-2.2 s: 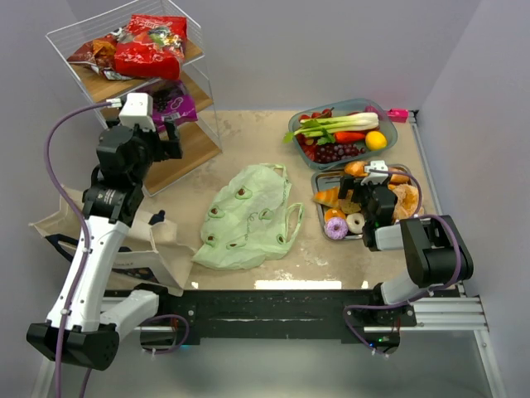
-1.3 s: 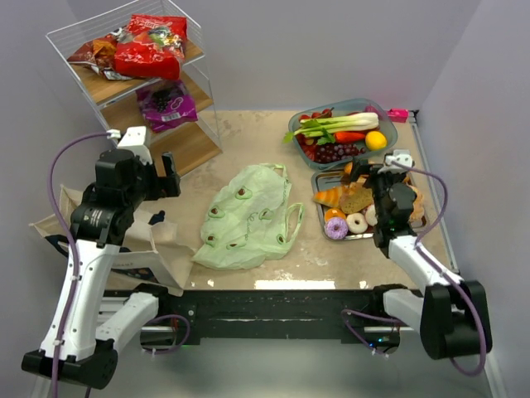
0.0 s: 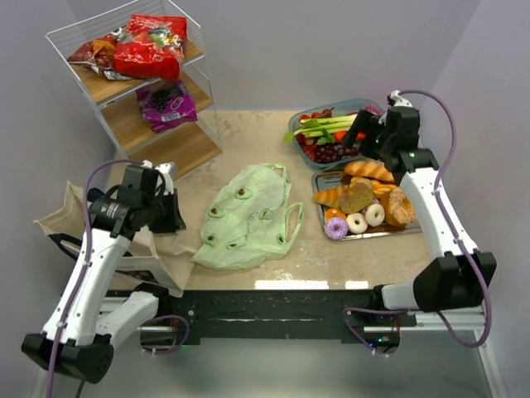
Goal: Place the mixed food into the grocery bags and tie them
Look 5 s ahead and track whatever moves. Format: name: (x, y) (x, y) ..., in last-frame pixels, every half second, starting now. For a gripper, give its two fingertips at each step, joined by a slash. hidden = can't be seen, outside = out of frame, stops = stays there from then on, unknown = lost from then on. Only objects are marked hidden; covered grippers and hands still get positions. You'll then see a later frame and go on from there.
beige canvas tote bag: (121, 243) (121, 243) (121, 243) (130, 236) (152, 216) (186, 208) (194, 211) (190, 213) (190, 213) (195, 214) (221, 210)
green avocado-print plastic bag: (250, 221) (250, 221) (250, 221) (256, 218) (272, 212) (296, 214) (300, 222) (296, 225) (296, 225) (297, 228) (319, 240)
robot's left gripper: (185, 226)/(185, 226) (162, 200)/(183, 195) (124, 225)/(156, 214) (162, 240)/(163, 240) (202, 205)/(202, 205) (250, 207)/(250, 207) (211, 184)/(239, 187) (123, 171)/(159, 163) (120, 183)/(154, 175) (135, 175)/(143, 173) (177, 159)/(177, 159)
robot's right gripper: (343, 138)/(370, 148) (341, 140)/(368, 150) (344, 139)/(371, 148) (347, 155)/(374, 161) (288, 185)/(309, 185) (271, 185)/(292, 187) (263, 188)/(286, 190) (240, 152)/(264, 143) (219, 169)/(239, 154) (211, 187)/(222, 177) (245, 197)/(245, 197)

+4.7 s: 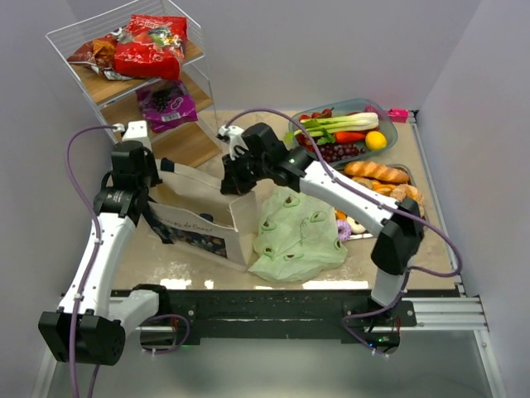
beige canvas tote bag: (200, 215) (235, 206) (244, 194) (248, 187) (247, 187) (244, 187) (241, 188) (247, 190) (252, 192) stops
green avocado-print plastic bag: (298, 231) (329, 243) stops
robot's left gripper: (149, 169)/(149, 169) (205, 144)/(205, 144) (198, 115)/(228, 121) (201, 159)/(228, 161) (217, 177)/(227, 178) (216, 177)/(223, 178) (194, 182)/(194, 182) (179, 179)/(199, 182) (136, 124)/(169, 124) (144, 124)/(173, 125) (150, 123)/(176, 122)
robot's right gripper: (223, 190)/(224, 190) (256, 196)/(257, 196) (266, 187)/(267, 187) (269, 185)/(269, 185) (265, 182)/(282, 183) (245, 167)/(275, 161) (294, 165)/(294, 165) (300, 181)/(305, 181) (282, 176)/(312, 172) (279, 178)/(309, 172) (275, 178)/(305, 172)

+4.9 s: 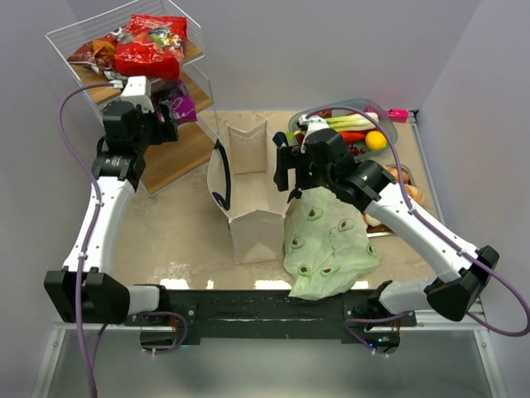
purple snack bag: (166, 105) (167, 104) (172, 110) (184, 126) (202, 134) (228, 139) (240, 176) (243, 195) stops
bright red snack bag: (152, 47) (152, 47) (152, 47) (152, 47) (152, 47) (152, 47) (152, 47) (152, 47) (152, 47) (158, 50) (170, 55)
robot's left gripper: (149, 123)/(176, 121) (151, 124)/(176, 121) (162, 117)/(162, 117) (168, 137)/(168, 137) (187, 136)/(187, 136) (216, 138)/(216, 138) (209, 144)/(230, 156) (148, 27)/(189, 42) (153, 55)/(189, 66) (149, 61)/(171, 67) (159, 65)/(159, 65)
robot's right gripper: (276, 178)/(306, 172) (275, 178)/(305, 172) (276, 177)/(306, 171) (276, 177)/(306, 171) (276, 178)/(306, 172) (281, 175)/(312, 170) (287, 173)/(319, 169) stops

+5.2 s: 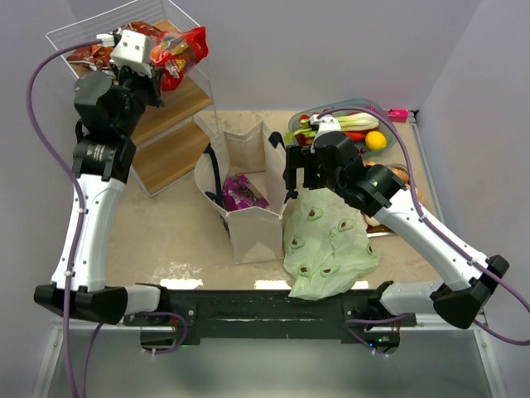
bright red snack bag: (175, 56) (218, 109) (241, 158) (247, 185) (252, 194) stops
robot's left gripper: (161, 65)/(161, 65) (196, 89)/(196, 89) (223, 145)/(223, 145) (208, 137)/(233, 149) (184, 170)/(212, 175) (199, 178)/(199, 178) (203, 162)/(208, 163) (154, 69)/(190, 77) (106, 63)/(145, 62) (106, 68)/(128, 66) (121, 72)/(121, 72)
robot's right gripper: (285, 174)/(316, 169) (286, 173)/(317, 169) (291, 172)/(323, 168) (289, 172)/(321, 168) (282, 180)/(313, 175) (298, 177)/(299, 177) (291, 173)/(291, 173) (277, 180)/(305, 174) (279, 179)/(309, 173) stops

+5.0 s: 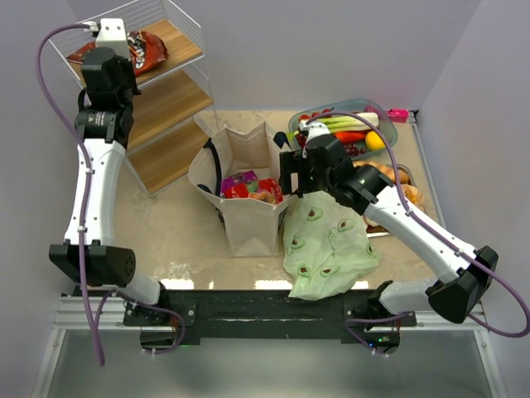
beige canvas tote bag: (244, 187) (244, 187) (244, 187) (244, 187) (243, 187) (239, 187) (196, 188) (172, 187) stops
purple snack bag: (242, 189) (242, 189) (242, 189) (241, 189) (239, 189) (232, 190) (190, 188) hidden hidden hidden hidden
bright red snack bag: (253, 194) (253, 194) (253, 194) (253, 194) (251, 195) (246, 196) (198, 197) (168, 201) (169, 201) hidden hidden
Doritos chip bag: (123, 55) (170, 94) (218, 153) (254, 168) (252, 182) (248, 182) (207, 190) (174, 195) (179, 192) stops
robot's left gripper: (121, 72)/(121, 72) (154, 79)/(154, 79) (222, 128)/(222, 128) (235, 144)/(249, 154) (177, 160)/(207, 166) (194, 177)/(194, 177) (154, 154)/(154, 154) (140, 141)/(158, 142) (185, 109)/(214, 120) (243, 141)/(266, 157) (246, 141)/(269, 158)
robot's right gripper: (280, 182)/(310, 175) (281, 182)/(310, 176) (284, 183)/(314, 177) (285, 184)/(314, 178) (284, 185)/(314, 179) (287, 179)/(287, 179) (219, 208)/(220, 208) (172, 220)/(192, 211) (241, 177)/(271, 167) (285, 238)/(315, 231) (293, 244)/(302, 241)

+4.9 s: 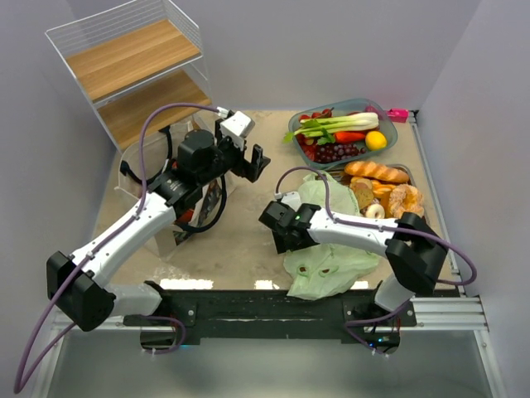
green avocado-print plastic bag: (329, 240) (293, 203) (277, 194) (281, 206) (289, 215) (293, 221) (292, 221) (278, 202) (253, 207) (253, 212) (256, 219)
robot's left gripper: (246, 142)/(269, 158) (246, 138)/(269, 159) (235, 149)/(253, 175) (237, 163)/(255, 185) (252, 184)/(275, 194) (253, 184)/(277, 190) (274, 194)/(282, 196) (266, 157)/(266, 157) (262, 177)/(262, 177) stops
robot's right gripper: (287, 246)/(309, 240) (279, 220)/(279, 220) (274, 205)/(274, 205) (296, 196)/(318, 193) (298, 147)/(326, 143) (300, 158)/(328, 152) (311, 163)/(323, 161) (316, 149)/(316, 149) (284, 168)/(301, 164) (261, 182)/(274, 180) (243, 212)/(257, 209)

